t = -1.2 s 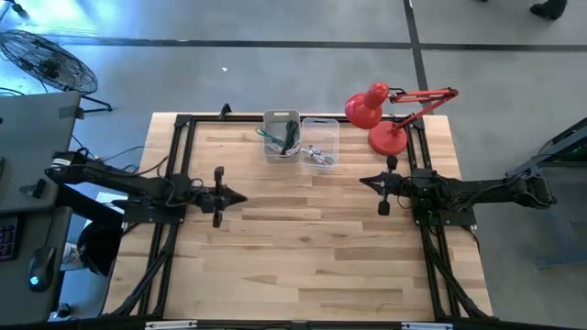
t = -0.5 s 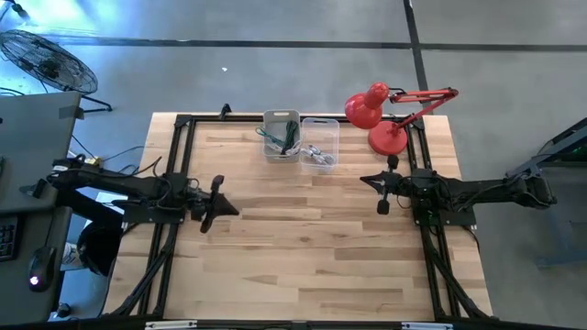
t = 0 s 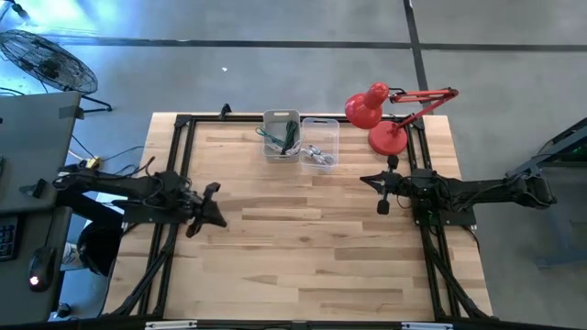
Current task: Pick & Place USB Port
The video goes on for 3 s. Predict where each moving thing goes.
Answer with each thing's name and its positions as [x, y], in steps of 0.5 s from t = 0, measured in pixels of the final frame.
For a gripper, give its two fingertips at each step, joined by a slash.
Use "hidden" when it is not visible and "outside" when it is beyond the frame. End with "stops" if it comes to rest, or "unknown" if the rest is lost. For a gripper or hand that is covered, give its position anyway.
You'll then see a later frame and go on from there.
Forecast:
robot's left gripper: [227, 227]/[227, 227] [215, 228]/[215, 228] [231, 200]/[231, 200] [232, 195]/[232, 195] stops

